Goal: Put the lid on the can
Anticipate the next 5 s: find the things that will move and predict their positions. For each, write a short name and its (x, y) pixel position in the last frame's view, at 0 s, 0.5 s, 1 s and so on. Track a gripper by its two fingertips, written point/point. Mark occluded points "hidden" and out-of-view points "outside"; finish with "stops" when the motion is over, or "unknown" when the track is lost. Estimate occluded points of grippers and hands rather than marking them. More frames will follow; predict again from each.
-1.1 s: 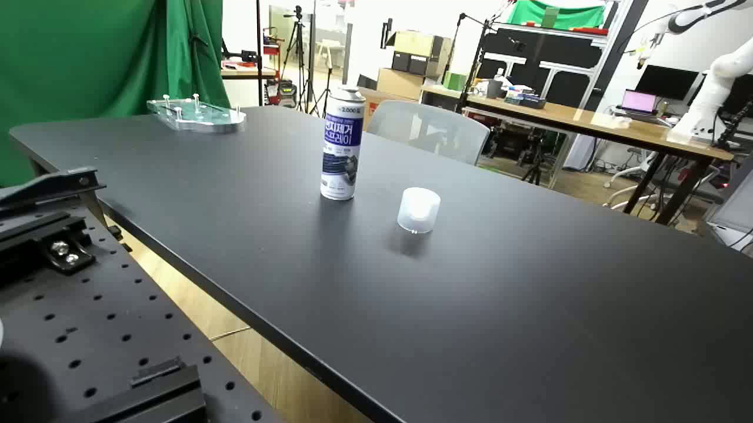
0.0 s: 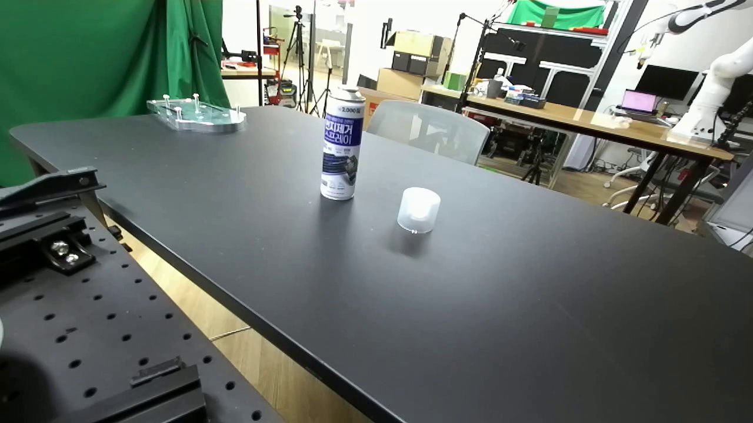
translucent white plastic lid: (419, 210) (419, 210) (419, 210) (419, 210) (419, 210) (419, 210) (419, 210) (420, 211) (424, 200) (418, 163) (401, 106)
gripper: outside outside (490, 103)/(408, 94) (481, 121)/(401, 110) (449, 174)/(380, 157) (451, 213)/(390, 195) (452, 213)/(398, 197) (453, 212)/(406, 198) (442, 210)/(408, 200) (453, 155)/(416, 144) (452, 69)/(413, 60)

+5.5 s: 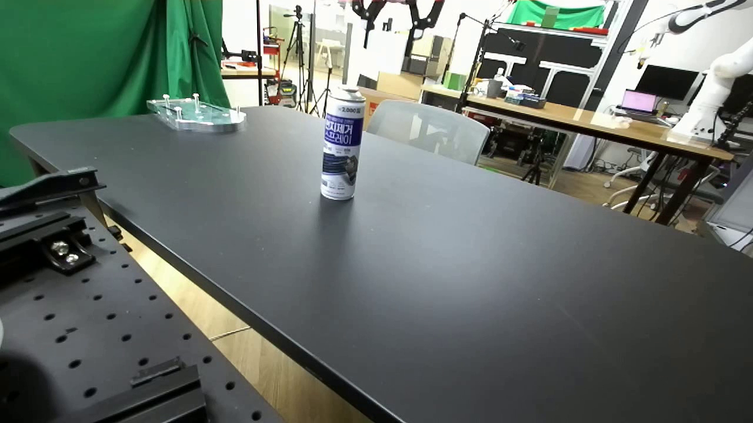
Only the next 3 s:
translucent white plastic lid: (385, 53) (371, 57) (358, 60) (347, 65) (348, 73) (348, 79) (348, 79)
gripper: (405, 58)/(369, 51) (384, 61)/(349, 54) (372, 66)/(337, 60) (368, 68)/(332, 62) (369, 79)/(333, 73) (372, 81)/(331, 75) (377, 84)/(323, 76)

